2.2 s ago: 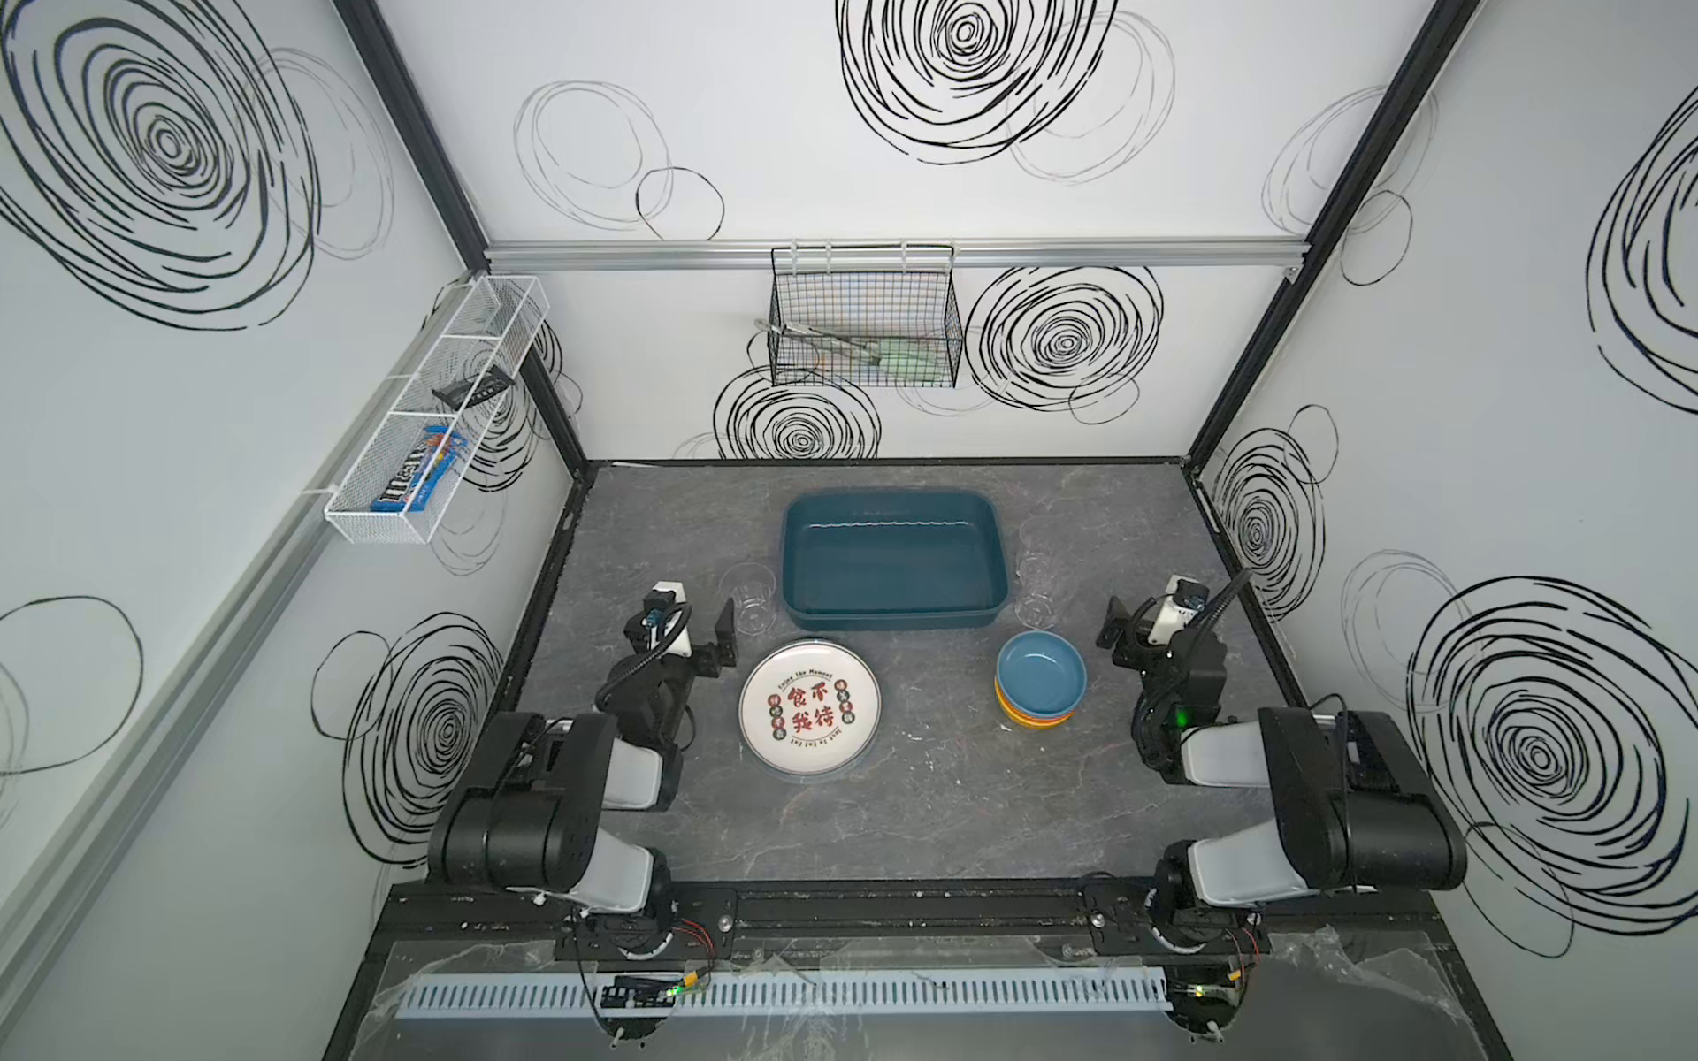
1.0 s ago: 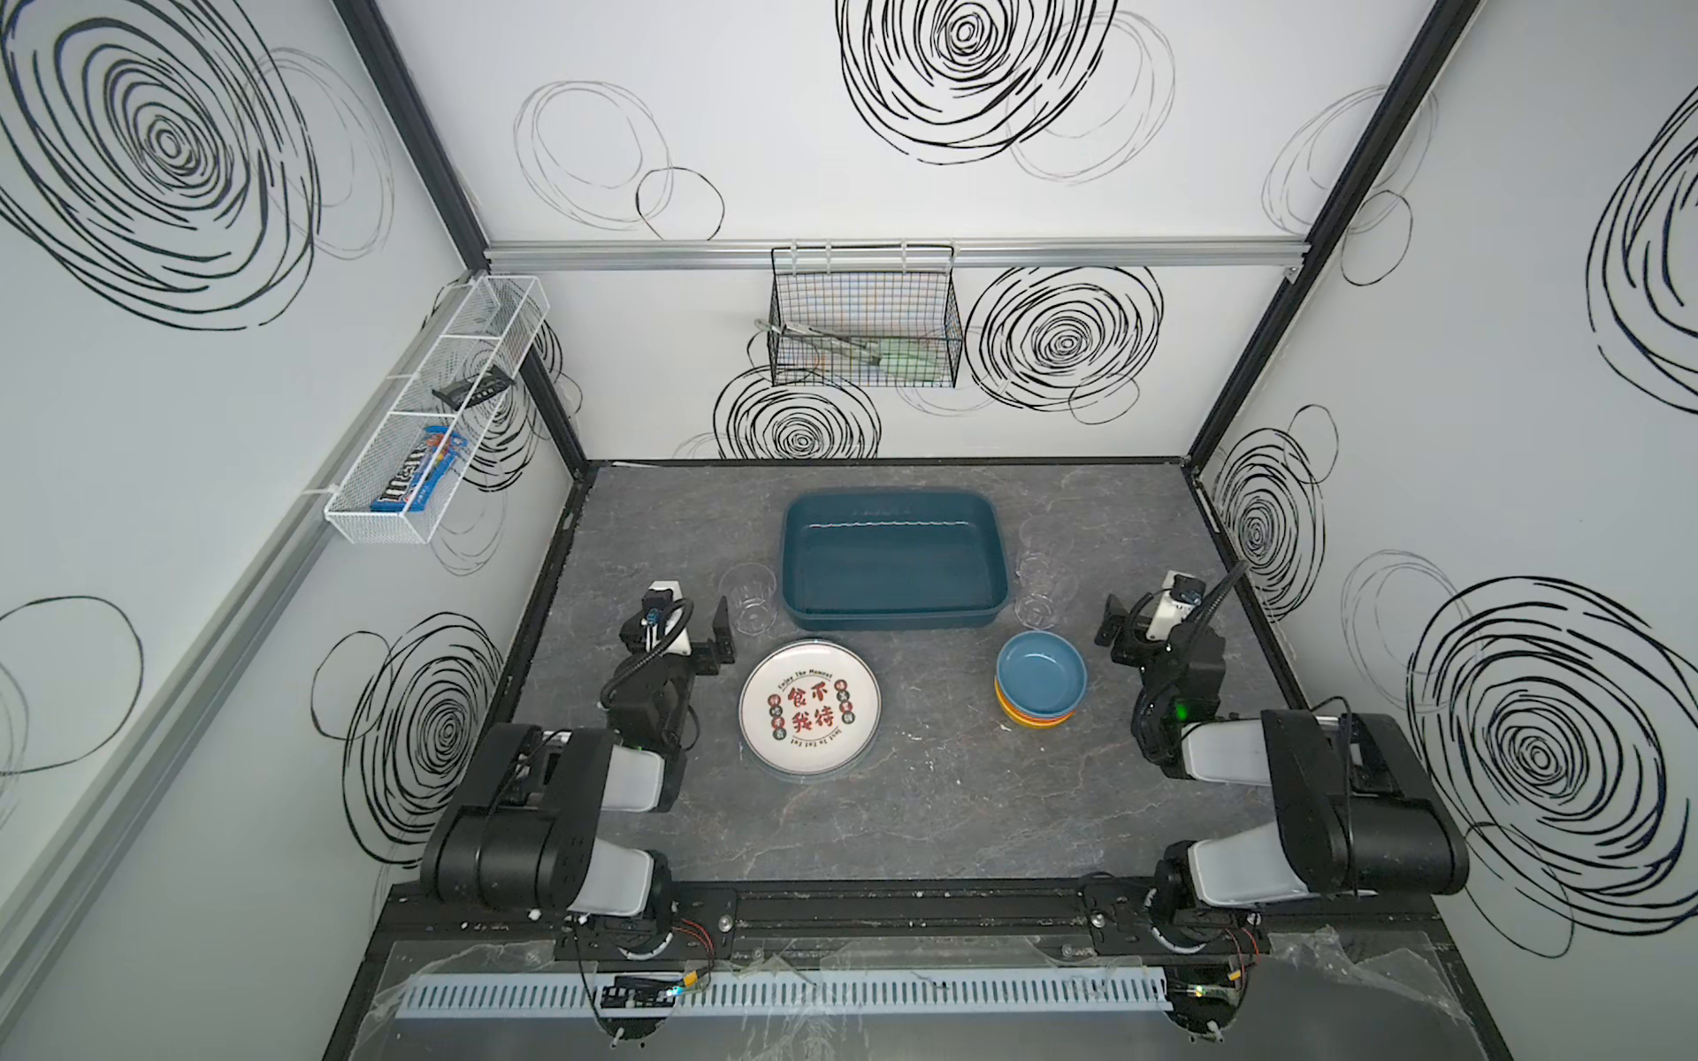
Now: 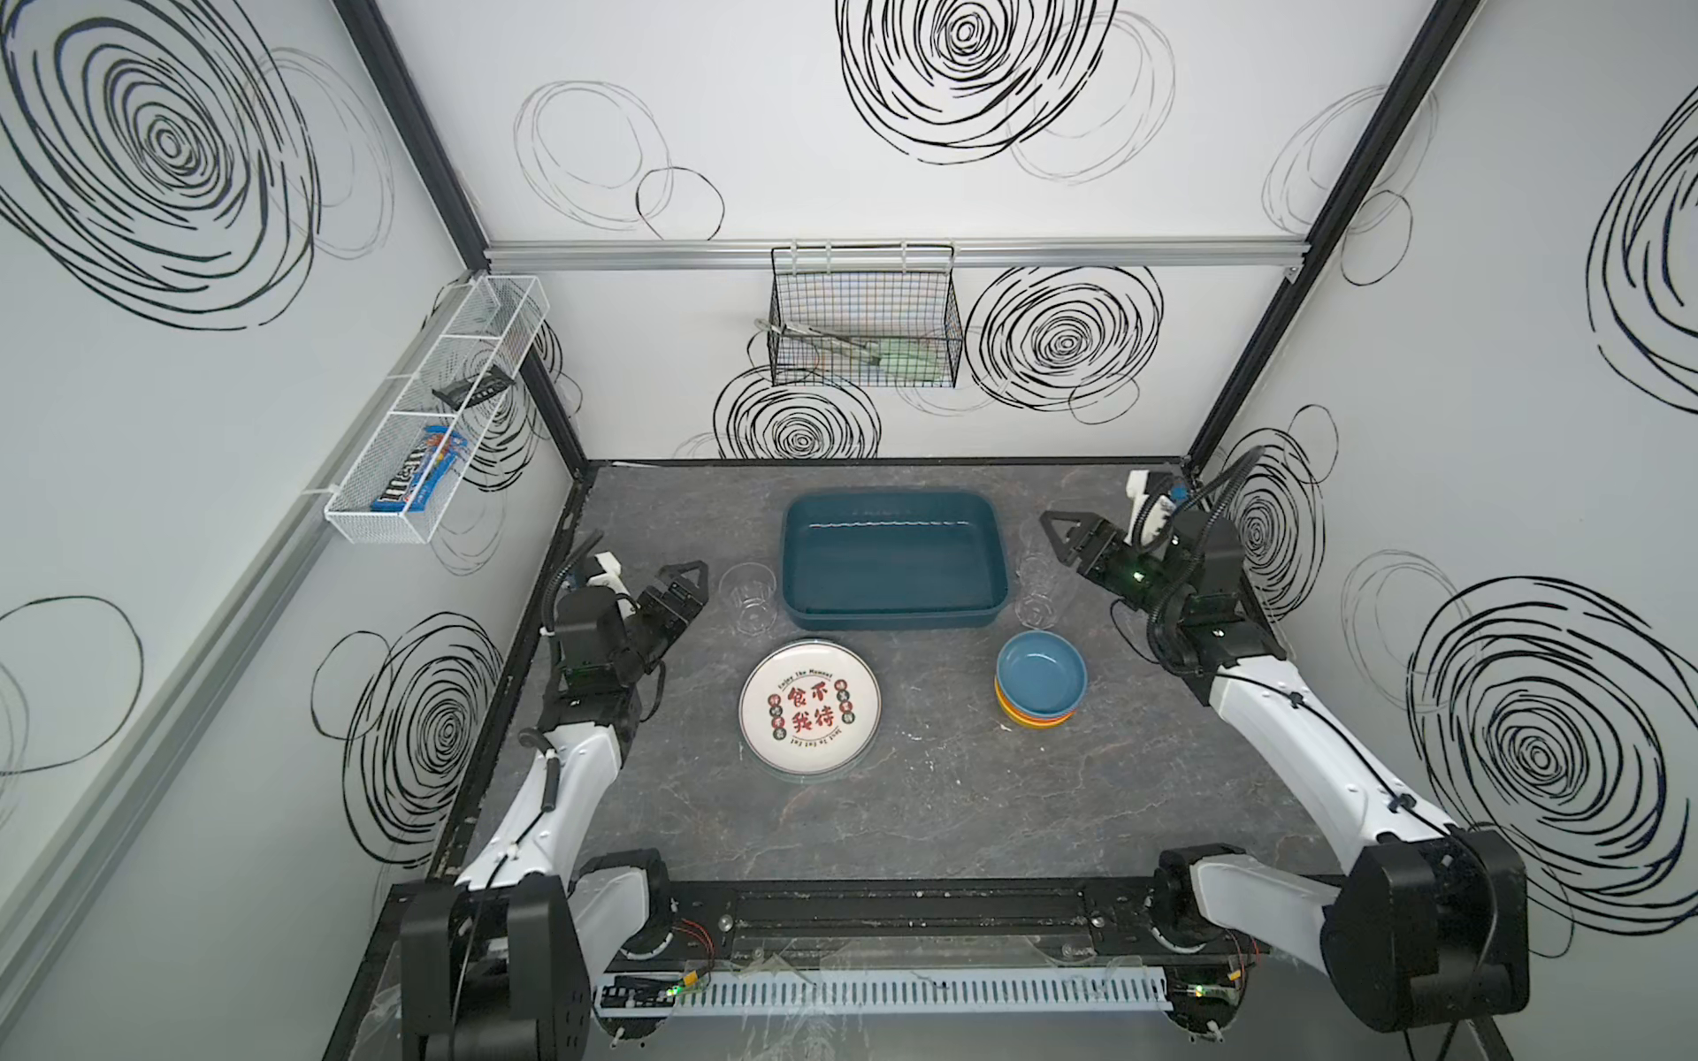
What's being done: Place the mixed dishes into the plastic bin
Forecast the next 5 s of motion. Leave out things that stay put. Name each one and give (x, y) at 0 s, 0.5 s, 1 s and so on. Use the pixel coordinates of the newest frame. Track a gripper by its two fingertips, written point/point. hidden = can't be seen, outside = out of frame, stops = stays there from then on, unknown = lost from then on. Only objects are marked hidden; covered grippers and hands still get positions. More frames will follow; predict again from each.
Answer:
left gripper: (703, 562)/(703, 592) (748, 650)/(740, 676) (753, 698)/(748, 719) (761, 710)/(753, 730) (767, 698)/(759, 719) (785, 698)/(777, 721) (791, 700)/(783, 724) (784, 700)/(776, 724) (777, 700)/(769, 724) (770, 708)/(762, 729) (759, 717)/(752, 737)
right gripper: (1043, 515)/(1059, 554) (891, 618)/(913, 642) (862, 671)/(873, 687) (853, 675)/(867, 691) (852, 671)/(865, 687) (852, 671)/(865, 687) (857, 668)/(868, 684) (855, 674)/(866, 690) (853, 679)/(865, 695) stops

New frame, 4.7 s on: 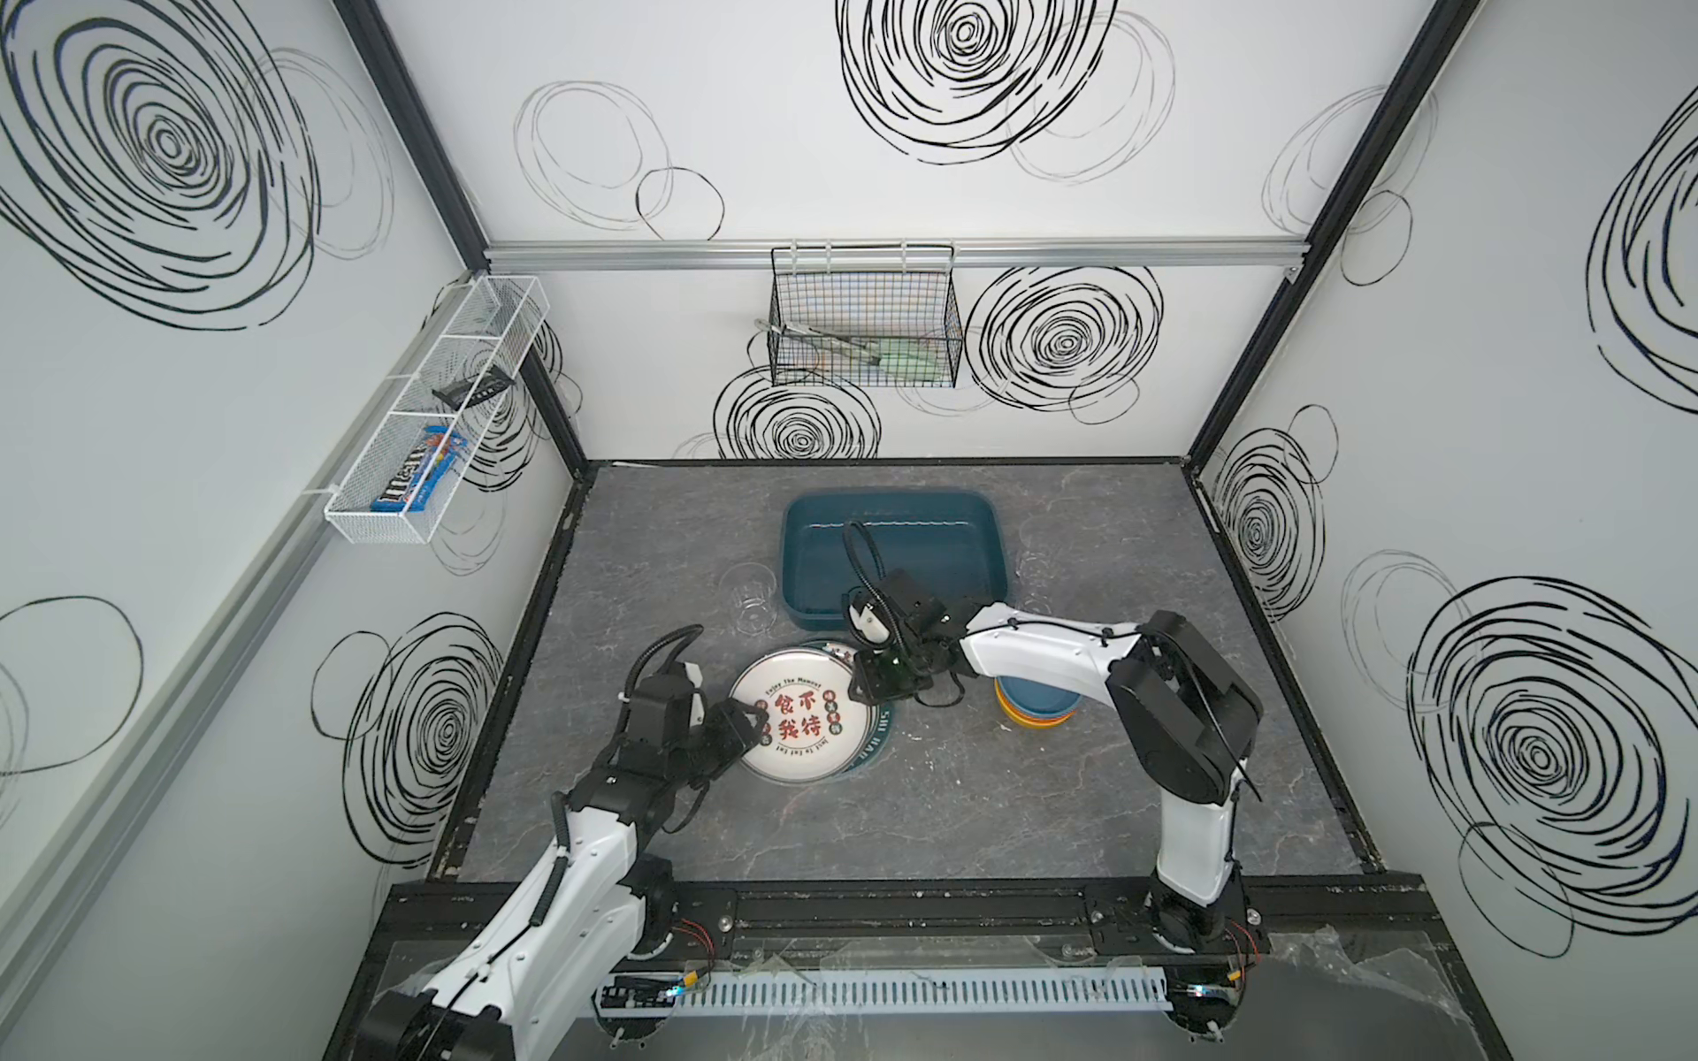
white plate with red characters: (801, 714) (796, 716) (802, 704) (807, 692) (824, 671) (853, 657) (857, 654) (859, 641) (869, 595) (872, 561) (861, 555)
left gripper: (767, 714)/(759, 732) (753, 719)/(748, 740) (757, 709)/(750, 727) (760, 699)/(753, 714) (776, 681)/(768, 693) (802, 665)/(794, 675) (806, 656)/(797, 670) (801, 640)/(787, 668) (786, 643)/(769, 680) (777, 647)/(759, 688) (778, 651)/(759, 690)
right gripper: (849, 687)/(862, 703) (846, 690)/(860, 703) (863, 666)/(879, 683) (880, 643)/(899, 663) (918, 628)/(939, 651) (907, 624)/(925, 643) (907, 626)/(920, 639) (909, 618)/(917, 629) (918, 580)/(926, 591) (918, 552)/(926, 562) (904, 547)/(912, 557)

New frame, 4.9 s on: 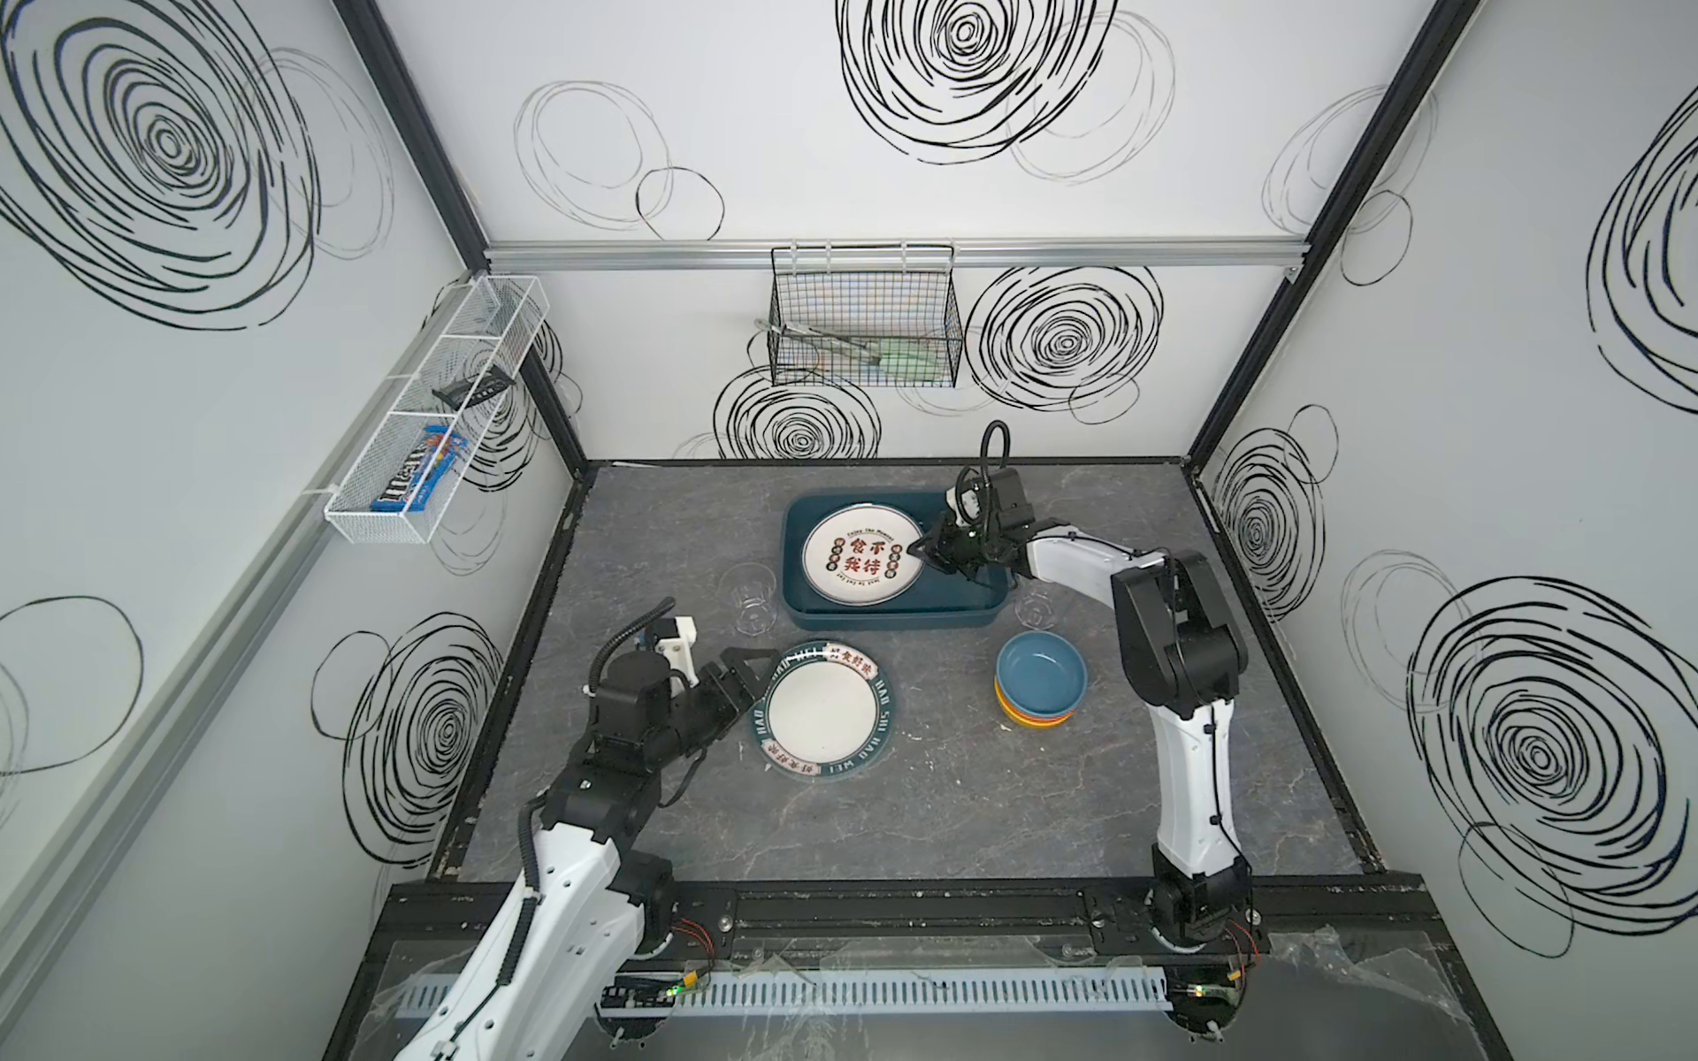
left gripper: (777, 650)/(759, 690) (779, 656)/(759, 694) (779, 661)/(759, 698) (776, 666)/(757, 700) (769, 679)/(751, 714) (759, 697)/(749, 727) (765, 710)/(757, 734) stops
right gripper: (905, 546)/(913, 557) (900, 549)/(908, 559) (896, 551)/(905, 560) (898, 543)/(912, 557) (905, 528)/(921, 546) (887, 615)/(901, 636) (872, 673)/(885, 694) stops

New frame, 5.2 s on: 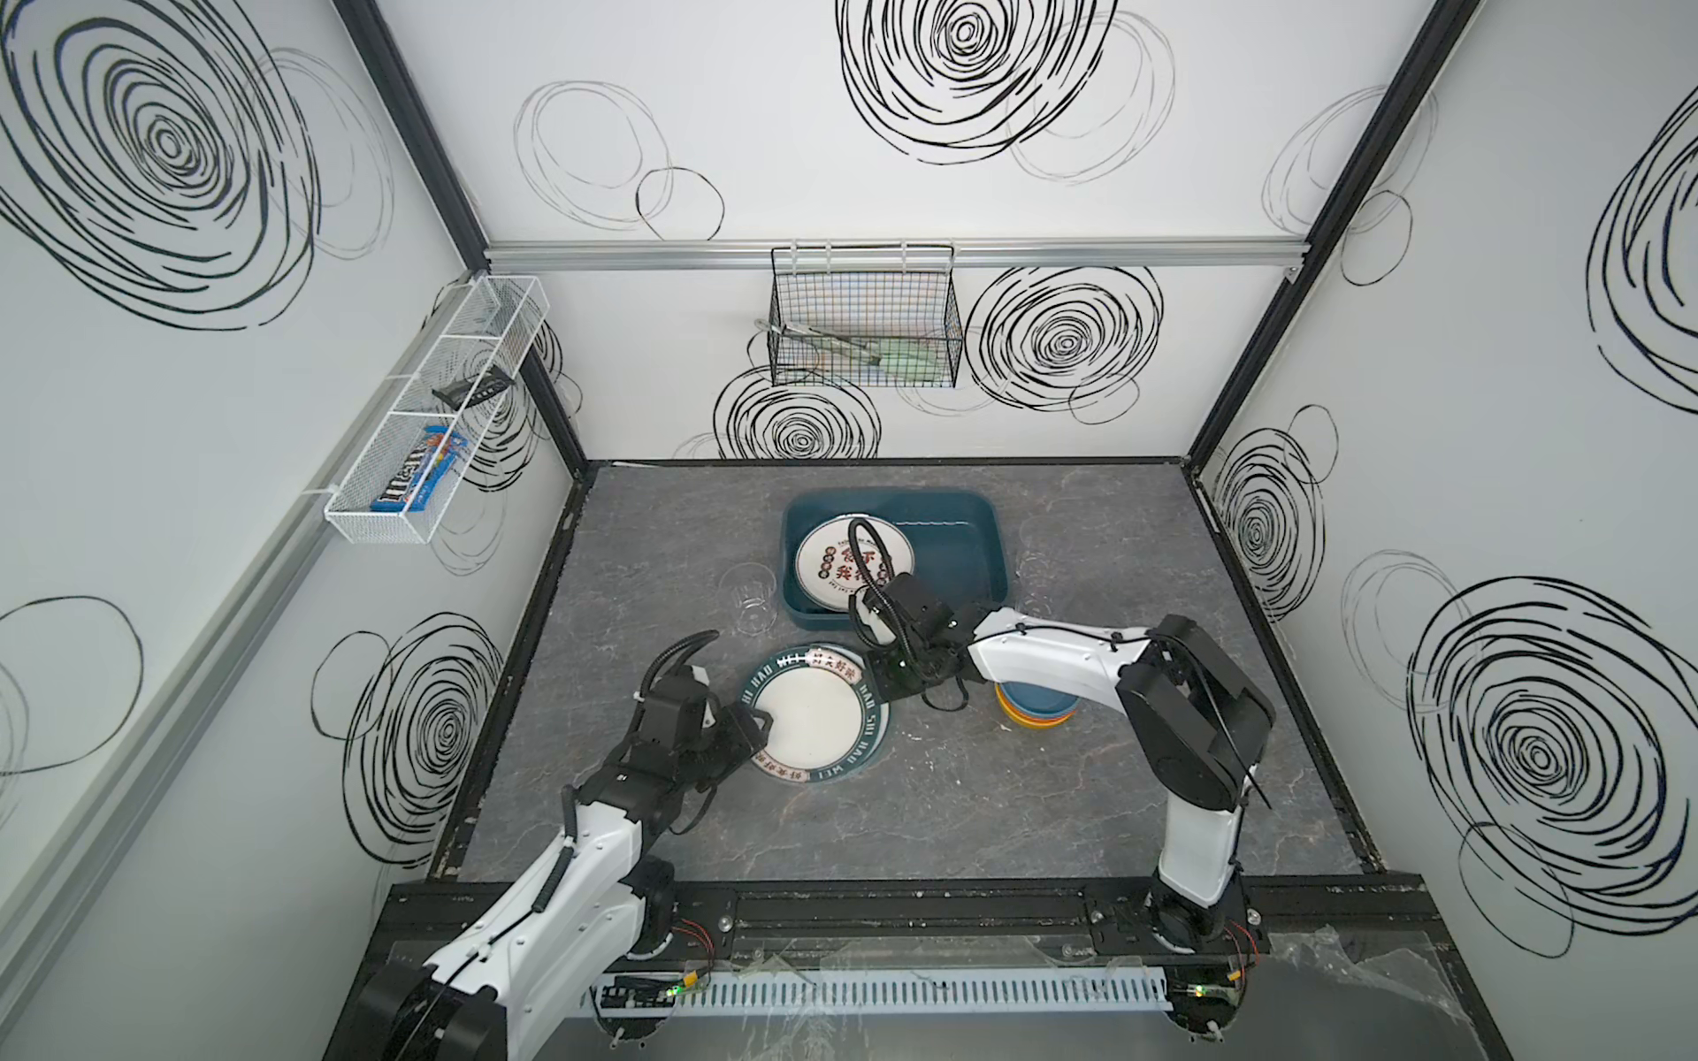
white plate with green lettered rim: (809, 714) (804, 719) (798, 721) (796, 721) (800, 714) (819, 692) (831, 679) (835, 674) (836, 669) (849, 648) (874, 585)
left gripper: (772, 716)/(764, 737) (761, 724)/(753, 745) (755, 727)/(747, 749) (750, 729)/(742, 749) (749, 722)/(743, 738) (764, 700)/(756, 713) (775, 684)/(767, 700) (780, 680)/(772, 695) (782, 675)/(776, 691) (788, 664)/(778, 686) (788, 656)/(770, 694)
right gripper: (865, 682)/(878, 700) (860, 684)/(873, 703) (854, 688)/(868, 706) (854, 690)/(868, 706) (861, 682)/(875, 700) (895, 646)/(915, 669) (894, 641)/(917, 665) (891, 642)/(911, 662) (889, 640)/(902, 654) (900, 624)/(910, 634) (927, 574)/(935, 584)

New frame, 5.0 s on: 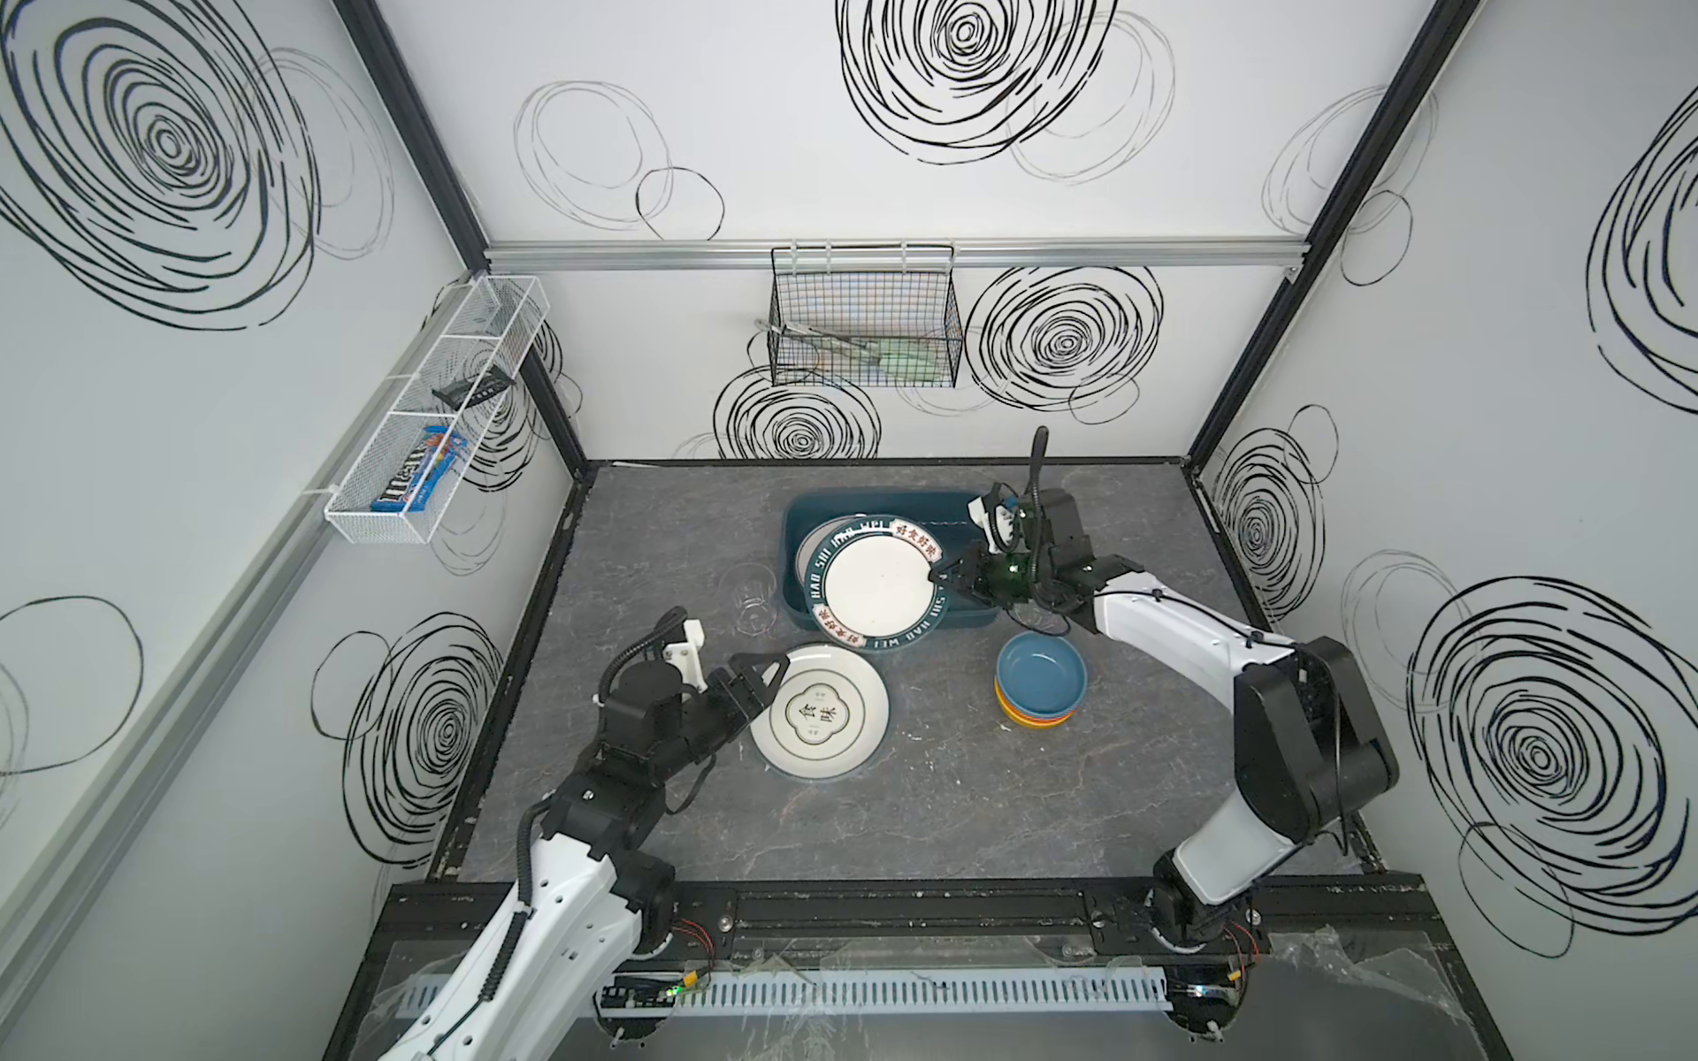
right gripper: (929, 570)/(937, 581) (927, 550)/(935, 561) (921, 546)/(929, 556) (910, 546)/(918, 557) (907, 547)/(915, 557) (902, 549)/(910, 557) (901, 549)/(909, 558) (905, 549)/(913, 559) (905, 549)/(916, 560) (913, 546)/(924, 559) (918, 539)/(928, 552)

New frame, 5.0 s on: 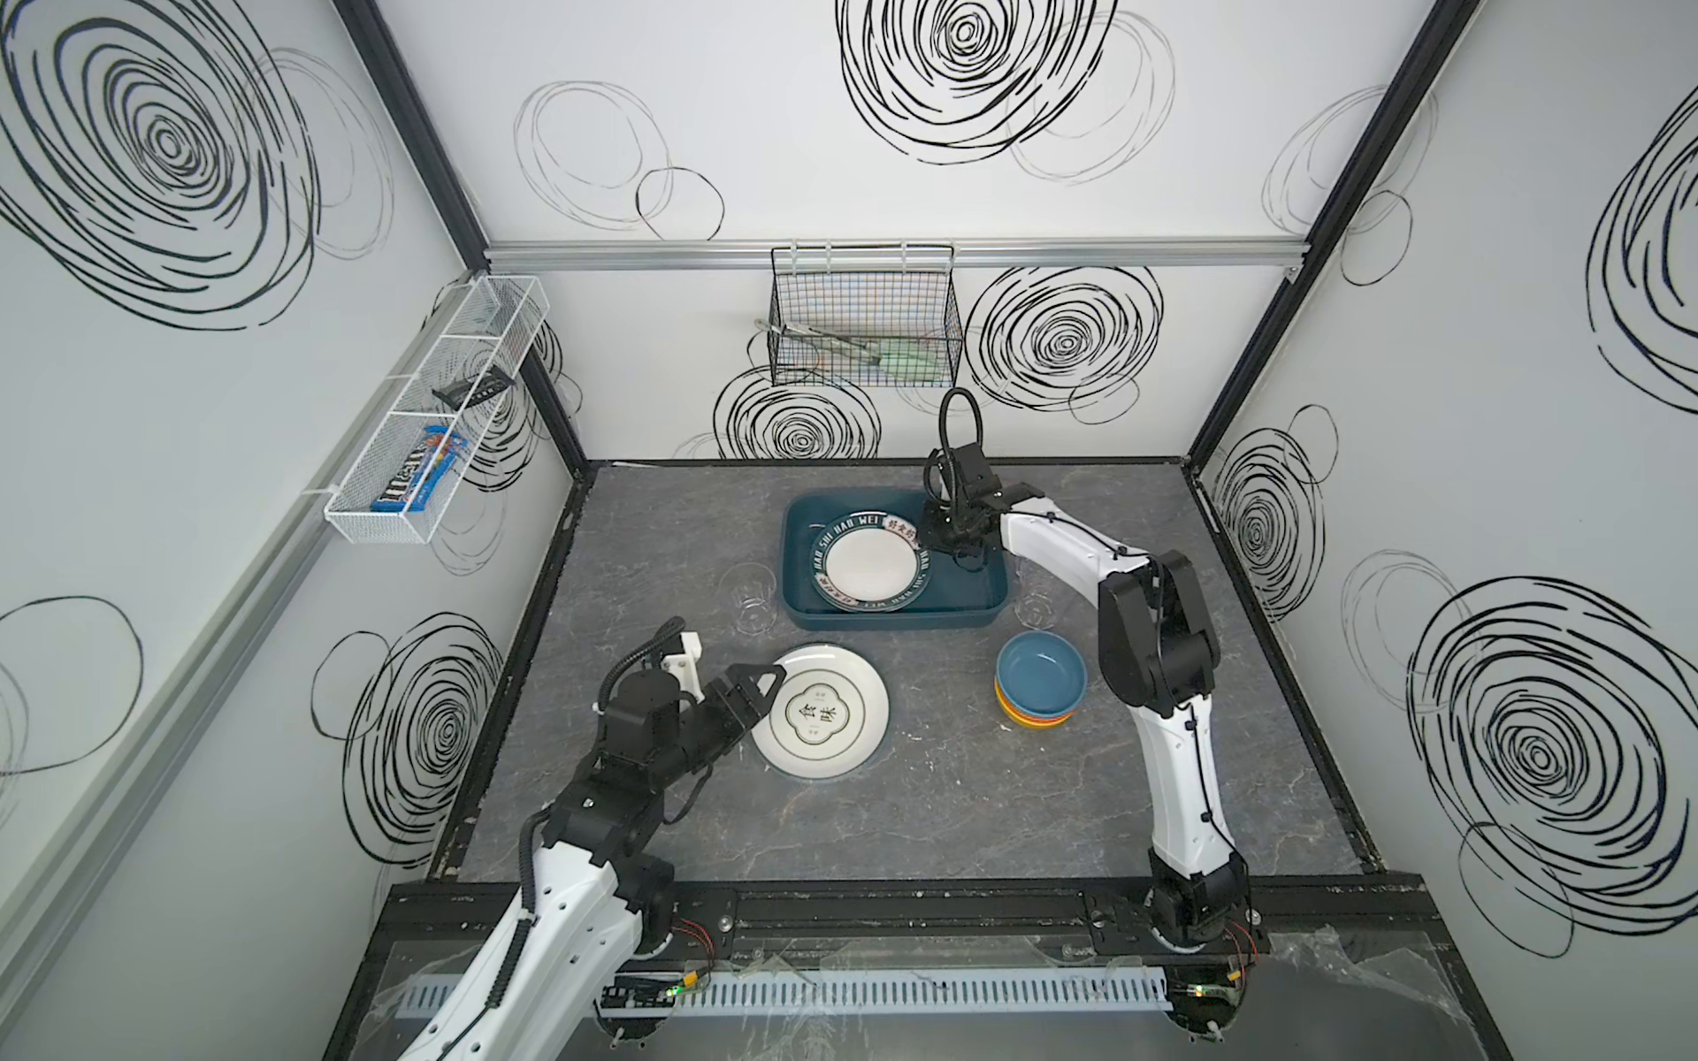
left gripper: (785, 666)/(769, 700) (785, 668)/(769, 703) (784, 671)/(768, 705) (783, 673)/(767, 708) (776, 687)/(763, 718) (771, 697)/(760, 727) (770, 705)/(759, 733) (772, 711)/(761, 737) stops
right gripper: (918, 538)/(929, 552) (915, 549)/(926, 560) (908, 550)/(919, 562) (901, 551)/(912, 564) (901, 554)/(913, 569) (885, 607)/(902, 626) (869, 665)/(885, 685) (865, 682)/(878, 698) stops

